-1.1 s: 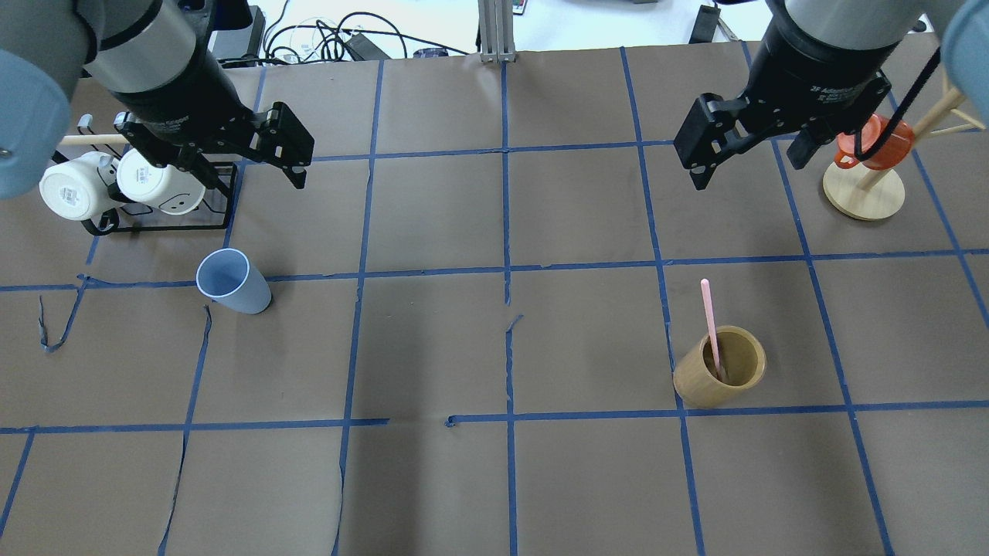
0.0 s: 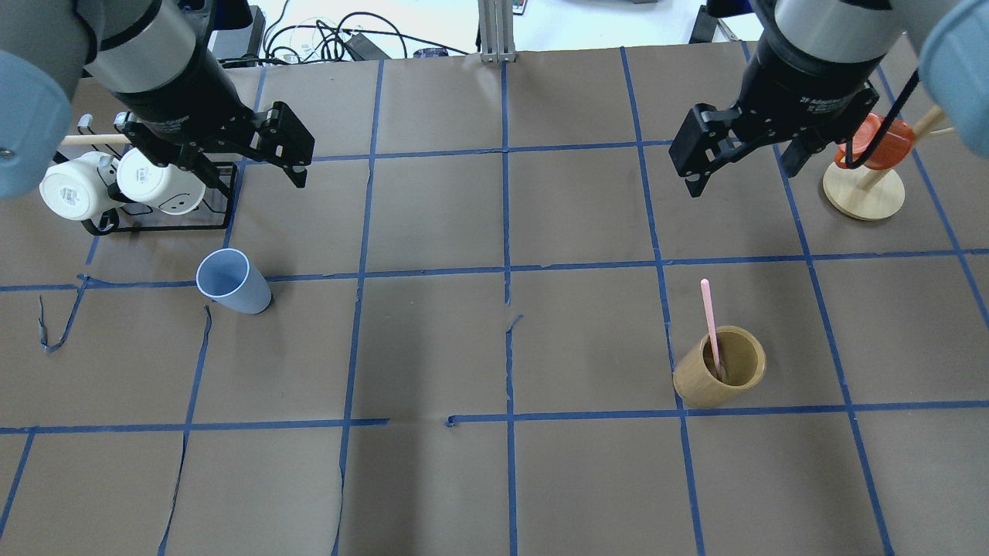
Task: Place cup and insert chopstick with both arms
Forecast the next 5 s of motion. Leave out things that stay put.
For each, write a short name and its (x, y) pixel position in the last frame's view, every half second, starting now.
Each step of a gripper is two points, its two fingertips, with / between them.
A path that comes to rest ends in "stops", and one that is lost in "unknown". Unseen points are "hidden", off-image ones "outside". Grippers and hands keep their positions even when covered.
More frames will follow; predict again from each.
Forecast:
light blue cup: (233, 281) (233, 281) (233, 281) (233, 281) (237, 279) (313, 234) (393, 201) (481, 191) (501, 198) stops
pink chopstick: (712, 332) (712, 332) (712, 332) (712, 332) (712, 332) (712, 332) (712, 331) (712, 329) (723, 280) (695, 182) (585, 134)
robot's left gripper: (220, 183)/(300, 181) (205, 230)/(274, 232) (224, 282)/(281, 284) (235, 289)/(275, 291) (251, 275)/(254, 275) (305, 235)/(308, 235) (418, 177)/(420, 177) (501, 181)/(504, 181) (513, 191)/(530, 190) (429, 167)/(492, 163) (309, 196)/(385, 191)
robot's right gripper: (695, 188)/(782, 170) (683, 208)/(765, 192) (672, 259)/(744, 242) (670, 305)/(736, 286) (682, 318)/(739, 295) (691, 312)/(729, 296) (700, 300)/(718, 292) (706, 291)/(712, 289) (717, 219)/(724, 216) (698, 116)/(706, 114) (586, 70)/(593, 69)

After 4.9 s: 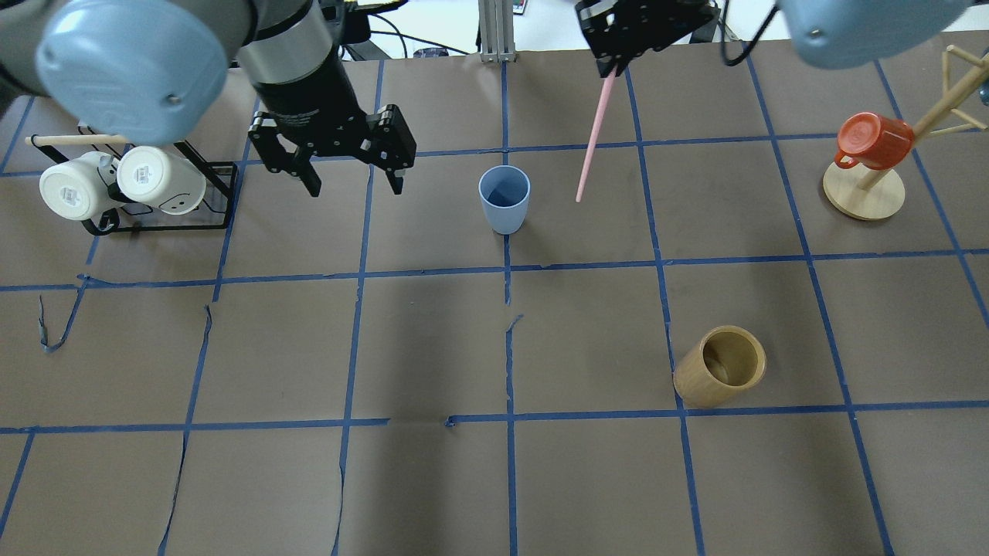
pink chopstick: (595, 133) (515, 140) (506, 149) (508, 159) (510, 169) (506, 165) (492, 159) stops
robot's left gripper: (321, 191)/(396, 188) (252, 194)/(330, 186) (244, 176)/(321, 175) (235, 174)/(313, 174) (232, 182)/(311, 179) stops
robot's right gripper: (606, 69)/(613, 69) (510, 86)/(516, 85) (505, 95)/(511, 94) (507, 120)/(513, 119) (511, 139)/(516, 138) (499, 125)/(521, 122) (561, 110)/(615, 101) (657, 186)/(730, 167) (690, 189)/(774, 170) (696, 160)/(782, 142) (694, 156)/(780, 138)

